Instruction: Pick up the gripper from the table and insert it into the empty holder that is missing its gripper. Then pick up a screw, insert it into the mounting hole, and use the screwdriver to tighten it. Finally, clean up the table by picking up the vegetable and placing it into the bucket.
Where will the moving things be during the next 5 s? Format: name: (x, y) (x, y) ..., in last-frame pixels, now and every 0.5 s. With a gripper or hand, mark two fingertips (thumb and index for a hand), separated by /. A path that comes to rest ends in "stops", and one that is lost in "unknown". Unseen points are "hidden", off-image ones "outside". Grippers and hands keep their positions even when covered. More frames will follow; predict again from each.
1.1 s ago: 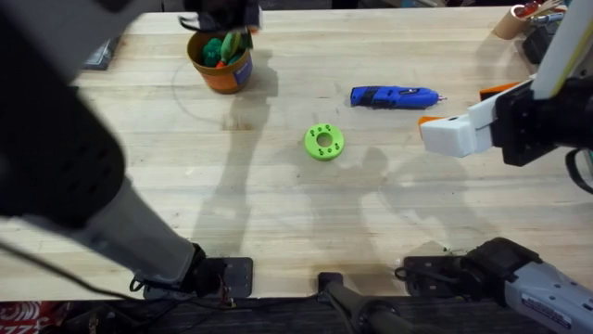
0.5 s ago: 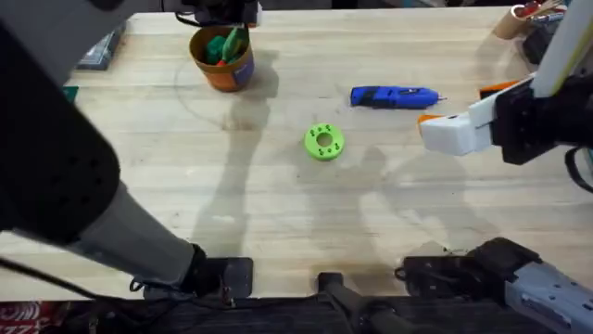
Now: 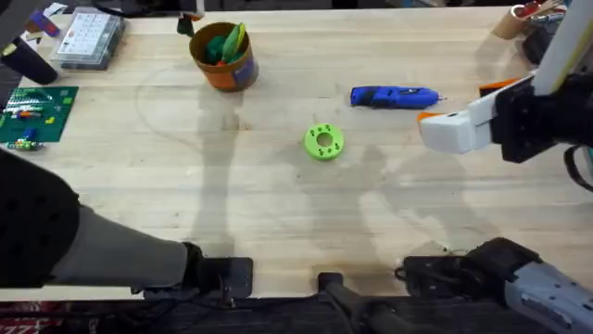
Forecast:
green toy vegetable bundle: (185, 26) (205, 48) (211, 50) (214, 47) stops
blue electric screwdriver: (396, 96) (396, 96) (396, 96) (396, 96) (396, 96) (396, 96) (396, 96) (396, 96) (396, 96) (395, 133) (394, 170)
hand on the right: outside outside outside outside outside outside outside outside (390, 132)/(397, 119) (381, 145)/(402, 131) (372, 159)/(406, 143)
robot's left gripper: (190, 13)/(190, 13) (206, 43)/(206, 43) (206, 43)/(206, 43) (170, 29)/(216, 27) (150, 55)/(210, 52) (213, 120)/(262, 124) stops

